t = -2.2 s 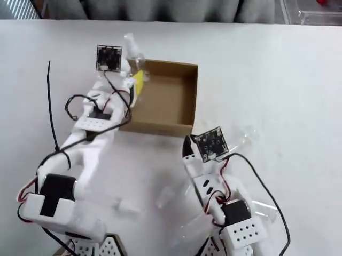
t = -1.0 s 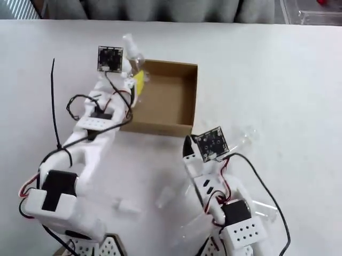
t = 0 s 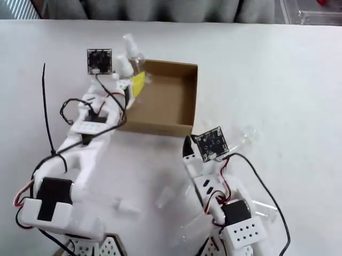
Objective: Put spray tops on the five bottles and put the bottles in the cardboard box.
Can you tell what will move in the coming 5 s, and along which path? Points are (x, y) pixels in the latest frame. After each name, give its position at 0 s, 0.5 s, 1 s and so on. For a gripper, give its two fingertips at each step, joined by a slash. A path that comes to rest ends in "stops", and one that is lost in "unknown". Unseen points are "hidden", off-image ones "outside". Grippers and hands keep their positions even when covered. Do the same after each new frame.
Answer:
left gripper: (113, 72)/(145, 72) (110, 76)/(145, 78) (106, 80)/(144, 84) (101, 87)/(141, 95) (87, 111)/(133, 120) (85, 129)/(125, 136) (91, 142)/(112, 150) (94, 143)/(103, 150) stops
right gripper: (187, 135)/(193, 135) (187, 135)/(193, 135) (187, 135)/(193, 135) (187, 135)/(193, 135) (188, 135)/(194, 135) (195, 135)/(201, 134) (214, 137)/(220, 137) (222, 148)/(230, 146) (222, 162)/(236, 151) (230, 169)/(246, 149) (240, 169)/(252, 142)

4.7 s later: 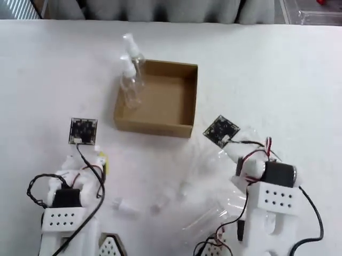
clear uncapped bottle: (234, 145) (234, 145) (234, 145) (234, 144) (239, 138) hidden hidden hidden hidden hidden hidden
right gripper: (236, 171)/(250, 148) (243, 168)/(253, 138) (243, 160)/(246, 114) (236, 154)/(232, 118) (234, 148)/(239, 124) (234, 145)/(251, 130) (234, 135)/(260, 130) (213, 140)/(241, 136) (179, 158)/(204, 148) (160, 168)/(183, 154) (151, 172)/(172, 157)

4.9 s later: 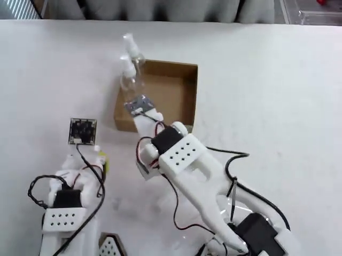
clear uncapped bottle: hidden hidden (172, 148) (170, 148) (166, 148) (163, 148) (156, 149) (150, 150) (148, 151) stops
left gripper: (94, 144)/(102, 151) (104, 142)/(115, 149) (113, 141)/(128, 146) (120, 139)/(141, 147) (126, 138)/(154, 148) (132, 136)/(166, 150) (128, 134)/(160, 146) (124, 131)/(154, 142) (124, 132)/(157, 141) (124, 132)/(159, 141) (126, 134)/(158, 143)
right gripper: (148, 174)/(168, 158) (166, 160)/(188, 149) (185, 146)/(208, 139) (194, 141)/(216, 137) (195, 144)/(218, 138) (196, 146)/(219, 140) (186, 151)/(208, 143) (176, 157)/(198, 147) (181, 154)/(203, 145) (184, 153)/(206, 144) (184, 153)/(206, 144)

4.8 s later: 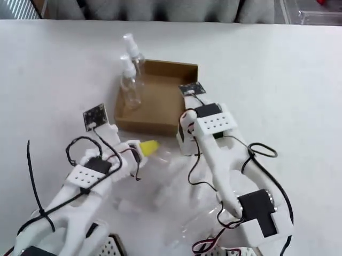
clear uncapped bottle: (148, 151) (148, 155) (148, 159) (147, 159) (132, 168) (131, 171) (133, 171) (125, 167) (101, 156) (78, 146) (57, 141)
white spray top with tube: (125, 206) (125, 206) (125, 206) (125, 206) (118, 215) (115, 218) stops
left gripper: (126, 133)/(159, 142) (127, 135)/(156, 143) (128, 136)/(153, 144) (125, 134)/(149, 142) (124, 134)/(143, 145) (124, 142)/(146, 152) (124, 151)/(151, 160) (113, 152)/(142, 159) (87, 141)/(111, 143) (60, 130)/(80, 128) (36, 125)/(54, 120)
right gripper: (184, 153)/(206, 144) (184, 153)/(206, 144) (184, 153)/(206, 144) (184, 153)/(206, 144) (184, 153)/(206, 144) (184, 153)/(206, 144) (184, 153)/(206, 144) (181, 155)/(203, 146) (174, 163)/(196, 152) (168, 170)/(189, 158) (153, 190)/(171, 175)

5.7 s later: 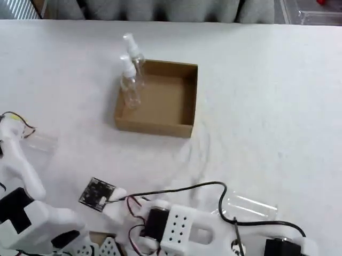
clear uncapped bottle: (31, 140) (25, 141) (29, 140) (40, 138) (73, 133) (105, 131) (111, 133) (111, 135) (112, 138) stops
white spray top with tube: (114, 220) hidden hidden hidden (174, 150) hidden hidden hidden (283, 172) (286, 174) (288, 173)
left gripper: (5, 124)/(22, 118) (2, 125)/(14, 119) (6, 124)/(18, 119) (15, 121)/(31, 116) (51, 116)/(77, 111) (92, 117)/(125, 122) (102, 120)/(134, 127) (103, 123)/(134, 131) (104, 126)/(134, 134) stops
right gripper: (126, 230)/(135, 208) (123, 227)/(129, 214) (128, 217)/(134, 208) (138, 202)/(144, 194) (172, 169)/(179, 162) (235, 157)/(243, 152) (264, 160)/(273, 158) (283, 165)/(292, 166) (302, 170)/(311, 174) (303, 176)/(315, 182) (296, 177)/(311, 183)

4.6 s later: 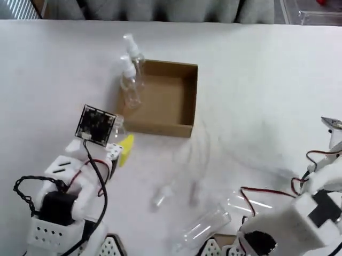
white spray top with tube: (286, 174) (289, 172) (291, 164) (287, 156) (282, 155) (278, 154) (279, 153) (280, 152) (283, 149) hidden (243, 90)
left gripper: (105, 127)/(134, 134) (105, 128)/(134, 135) (105, 129)/(134, 137) (105, 129)/(134, 137) (105, 129)/(134, 137) (105, 129)/(134, 137) (105, 129)/(134, 137) (105, 129)/(134, 136) (105, 126)/(134, 134) (104, 122)/(133, 130) (100, 119)/(130, 126)
right gripper: (302, 177)/(315, 184) (296, 175)/(311, 181) (297, 162)/(312, 171) (299, 153)/(313, 163) (290, 148)/(306, 158) (282, 144)/(298, 153) (276, 145)/(292, 153) (274, 143)/(287, 150) (276, 136)/(288, 140) (257, 113)/(273, 114) (231, 86)/(251, 85)

